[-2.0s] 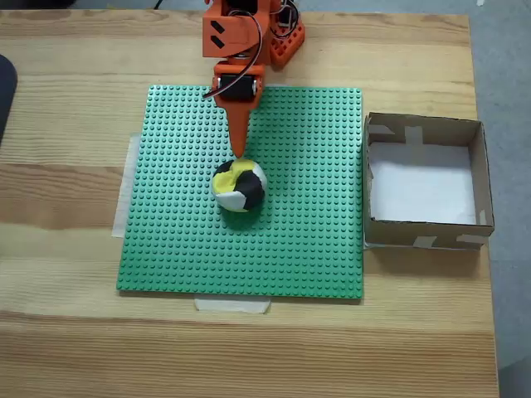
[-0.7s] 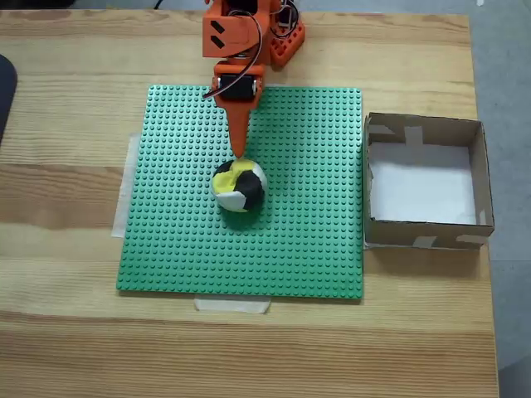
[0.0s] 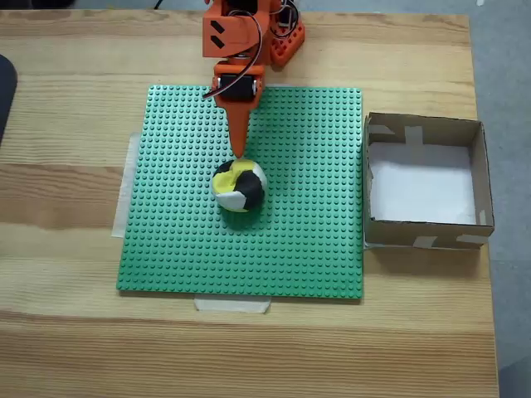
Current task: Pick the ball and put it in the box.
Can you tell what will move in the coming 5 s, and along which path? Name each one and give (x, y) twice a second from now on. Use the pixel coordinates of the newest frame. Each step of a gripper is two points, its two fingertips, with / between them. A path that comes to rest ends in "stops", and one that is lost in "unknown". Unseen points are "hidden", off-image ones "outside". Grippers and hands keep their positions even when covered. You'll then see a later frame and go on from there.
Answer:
orange gripper: (238, 158)/(239, 155) (238, 158)/(239, 155) (238, 158)/(239, 155) (238, 158)/(239, 155) (238, 158)/(239, 155) (232, 152)/(233, 149) (226, 146)/(227, 143) (218, 148)/(219, 143) (216, 167)/(219, 149) (225, 209)/(227, 156) (235, 218)/(236, 161)

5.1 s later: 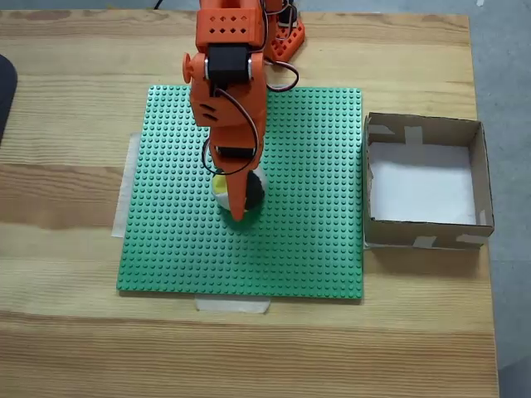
yellow, black and white ball: (239, 186) (239, 186) (239, 186) (239, 185) (238, 185) (237, 183) (235, 181) (233, 179) (235, 182) (242, 193) (305, 194)
orange gripper: (237, 220)/(238, 162) (237, 216)/(238, 164) (237, 212)/(237, 166) (237, 208)/(237, 167) (237, 202)/(237, 168) (236, 198)/(236, 169) (234, 194)/(234, 168) (231, 190)/(232, 167) (234, 192)/(234, 170) (243, 201)/(242, 180) (309, 201)/(303, 180)

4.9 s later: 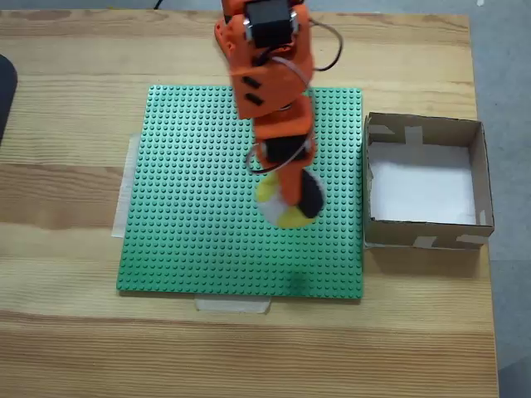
yellow, black and white ball: (290, 197) (368, 182) (429, 158) (449, 147) (442, 153) (434, 158) (435, 171) (435, 184) (436, 192) stops
orange gripper: (293, 205)/(288, 183) (373, 188)/(361, 169) (435, 163)/(419, 149) (456, 153)/(439, 141) (449, 158)/(433, 146) (441, 163)/(426, 151) (447, 163)/(428, 150) (453, 164)/(429, 148) (431, 159)/(408, 144) (368, 145)/(354, 135) (305, 131)/(300, 126)

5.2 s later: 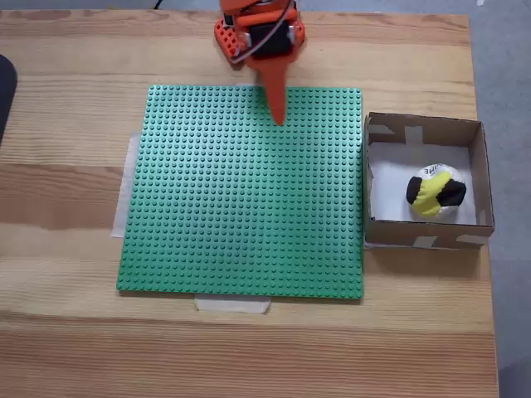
orange gripper: (280, 125)/(279, 123) (250, 124)/(250, 122) (248, 134)/(248, 131) (247, 143)/(247, 140) (245, 150)/(245, 148) stops

